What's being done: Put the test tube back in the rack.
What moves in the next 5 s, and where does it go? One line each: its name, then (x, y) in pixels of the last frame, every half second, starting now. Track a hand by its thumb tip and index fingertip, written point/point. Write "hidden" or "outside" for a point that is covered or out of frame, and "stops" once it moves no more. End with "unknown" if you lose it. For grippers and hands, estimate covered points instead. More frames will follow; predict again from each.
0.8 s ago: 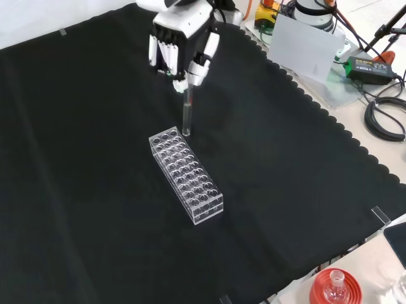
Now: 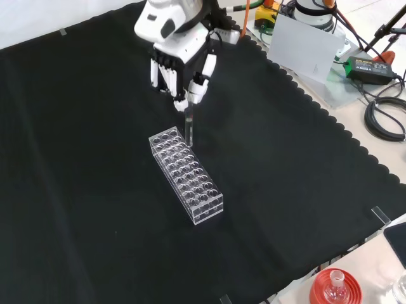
clear glass test tube: (188, 120) (190, 132) (192, 143) (192, 151) (189, 152) (187, 152) (186, 152) (187, 154) (188, 156) (189, 159) (189, 161)
white five-fingered robot hand: (193, 101)/(183, 108) (194, 114)/(184, 121) (194, 126)/(185, 134) (194, 135)/(185, 143) (192, 136)/(182, 144) (190, 136)/(180, 144) (189, 137)/(179, 144) (190, 138)/(180, 146) (191, 141)/(182, 149) (193, 144)/(183, 151) (193, 146)/(184, 154)

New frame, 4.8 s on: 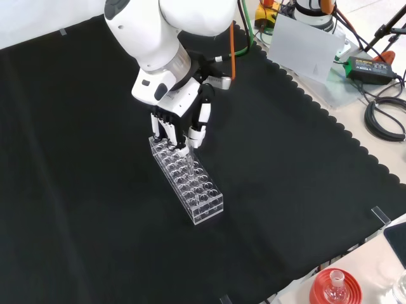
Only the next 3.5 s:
clear glass test tube: (189, 160) (189, 163) (189, 166) (190, 169) (190, 174) (190, 177) stops
white five-fingered robot hand: (193, 145)/(184, 153) (193, 148)/(184, 155) (193, 150)/(184, 158) (194, 153)/(183, 162) (202, 158)/(183, 171) (208, 159)/(180, 175) (203, 140)/(168, 156) (199, 120)/(156, 136)

